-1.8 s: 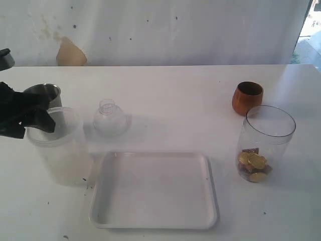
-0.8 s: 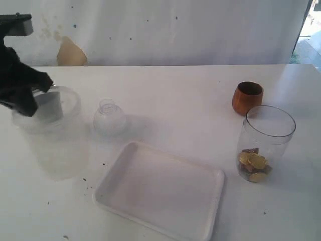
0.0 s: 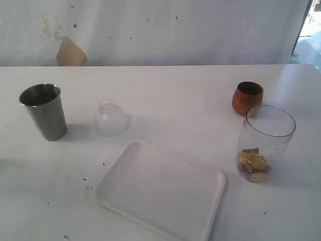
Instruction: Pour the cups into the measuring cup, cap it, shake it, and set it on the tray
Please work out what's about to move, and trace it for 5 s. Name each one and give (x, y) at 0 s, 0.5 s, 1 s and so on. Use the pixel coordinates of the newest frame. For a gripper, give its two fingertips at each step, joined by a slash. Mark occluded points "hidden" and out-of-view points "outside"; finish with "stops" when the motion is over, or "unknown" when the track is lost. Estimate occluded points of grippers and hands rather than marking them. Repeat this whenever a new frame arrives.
robot's left gripper: outside outside outside outside/(12, 51) (9, 98)/(47, 106) (12, 126)/(51, 131) outside/(0, 127) outside/(19, 12) outside outside outside

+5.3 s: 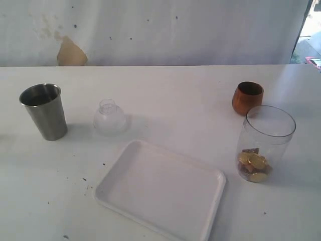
robot's left gripper: outside outside outside outside outside/(47, 128) (14, 130)/(62, 128) (24, 123)/(69, 119) (28, 117)/(71, 112) (26, 115)/(69, 110) (25, 113)/(69, 108) (27, 113)/(69, 105)

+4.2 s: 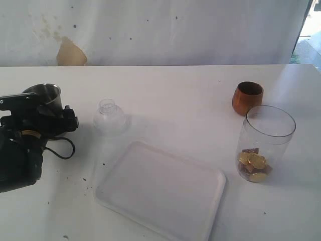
stainless steel cup: (45, 111) (45, 111) (44, 111) (46, 105) (58, 78) (128, 72) (191, 69) (213, 75) (234, 80) (238, 82) (241, 82)
robot's left gripper: (26, 115)/(69, 110) (26, 112)/(69, 107) (33, 112)/(64, 106) (34, 113)/(65, 107) (47, 75)/(80, 74) (123, 47)/(153, 55) (187, 63)/(219, 77) (205, 71)/(233, 89) (226, 70)/(254, 92) (232, 69)/(260, 93) (234, 66)/(259, 92)

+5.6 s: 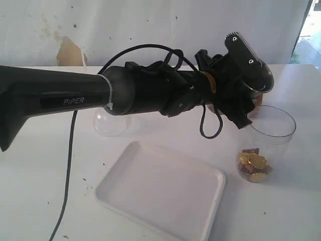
stainless steel cup: (240, 85) (242, 87) (244, 86) (246, 85) (247, 84) (222, 73) (191, 60) (174, 86) (173, 95) (173, 99) (173, 99)
robot's left gripper: (235, 71)/(254, 100) (239, 69)/(251, 102) (243, 67)/(247, 103) (248, 64)/(246, 101) (250, 64)/(245, 100) (240, 63)/(253, 96) (185, 49)/(213, 58) (163, 80)/(188, 88) (167, 88)/(190, 98) (164, 83)/(195, 97) (156, 52)/(191, 69)

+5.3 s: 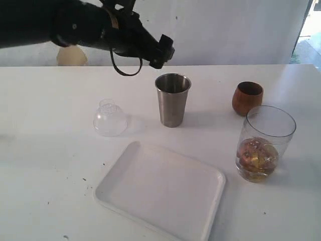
translucent plastic container: hidden hidden hidden hidden hidden (41, 120) (48, 136) (15, 140) (3, 139) (4, 138) (10, 141)
robot's left gripper: (131, 37)/(169, 55) (13, 72)/(30, 77) outside outside outside (73, 106)/(75, 106) (66, 111)/(70, 113) (58, 90)/(63, 91) outside outside outside

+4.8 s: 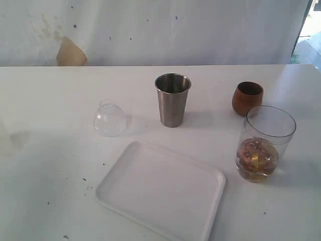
translucent plastic container: (5, 140) (17, 142) (17, 144) (23, 129) (40, 131) (46, 126) (14, 115) (34, 151) (35, 148) stops
robot's left gripper: outside outside outside outside (12, 116)/(20, 104) (39, 116)/(42, 112) (12, 102)/(14, 102) (46, 141)/(49, 143) (41, 102)/(76, 119) (95, 71)/(127, 97) (98, 95)/(127, 117)

